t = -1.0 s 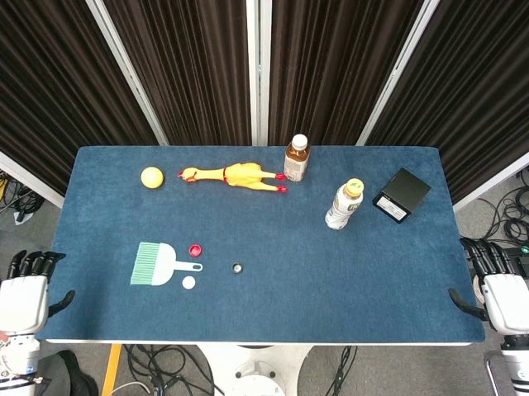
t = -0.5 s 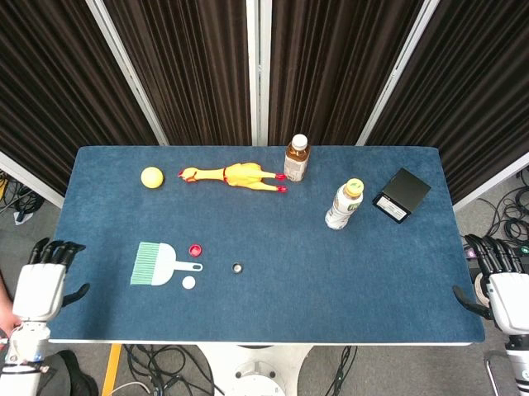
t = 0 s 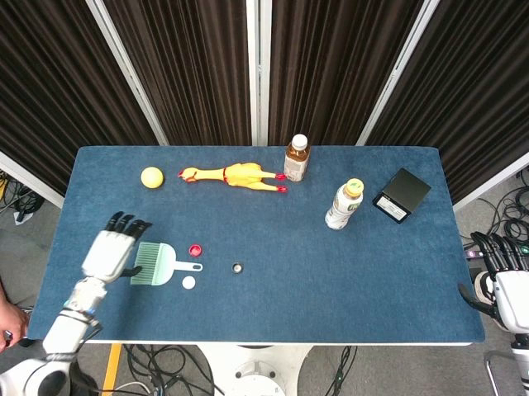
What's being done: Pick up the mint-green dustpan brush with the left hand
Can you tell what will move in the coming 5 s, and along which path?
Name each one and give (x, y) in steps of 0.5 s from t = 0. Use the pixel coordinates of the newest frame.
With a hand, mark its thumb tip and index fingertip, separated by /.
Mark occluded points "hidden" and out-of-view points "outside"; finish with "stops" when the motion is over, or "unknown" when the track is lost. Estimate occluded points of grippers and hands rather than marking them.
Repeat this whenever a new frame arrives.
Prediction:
mint-green dustpan brush: (162, 264) (162, 264) (162, 264) (162, 264) (162, 264) (162, 264) (162, 257) (164, 239) (186, 241) (213, 255) (234, 269)
left robot hand: (141, 268)/(151, 224) (176, 276)/(188, 241) (180, 276)/(192, 246) (181, 276)/(192, 248) (182, 274)/(192, 251) (180, 271)/(190, 251) (173, 258)/(178, 241) (172, 240)/(176, 221) (197, 240)/(201, 223) (225, 257)/(232, 240) (247, 272)/(255, 255)
right robot hand: (460, 285)/(472, 233) (464, 286)/(478, 235) (465, 287)/(480, 235) (462, 285)/(478, 234) (461, 285)/(477, 234) (462, 285)/(478, 235) (461, 285)/(476, 234) (462, 286)/(479, 235) (469, 287)/(484, 236) (474, 290)/(493, 239) (479, 292)/(498, 240)

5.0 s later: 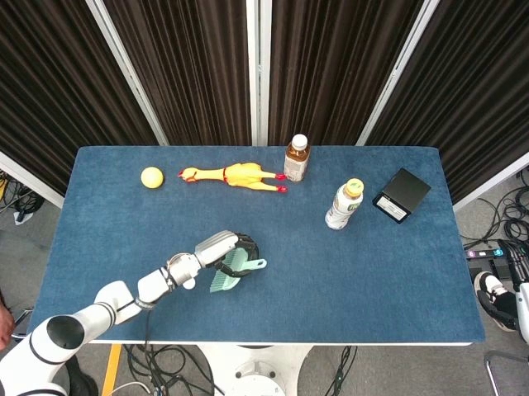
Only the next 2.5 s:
mint-green dustpan brush: (234, 269) (214, 263) (185, 271) (203, 270) (236, 265) (226, 252)
white bottle cap: (188, 282) (188, 282) (188, 282) hidden hidden (236, 271)
left robot hand: (247, 272)/(255, 255) (226, 265)/(233, 248) (195, 271)/(199, 252) (212, 270)/(216, 251) (245, 266)/(249, 247) (237, 253)/(241, 233)
right robot hand: (479, 292)/(498, 240) (472, 283)/(489, 232) (465, 274)/(479, 223) (465, 273)/(478, 222) (470, 274)/(485, 224) (472, 275)/(489, 225)

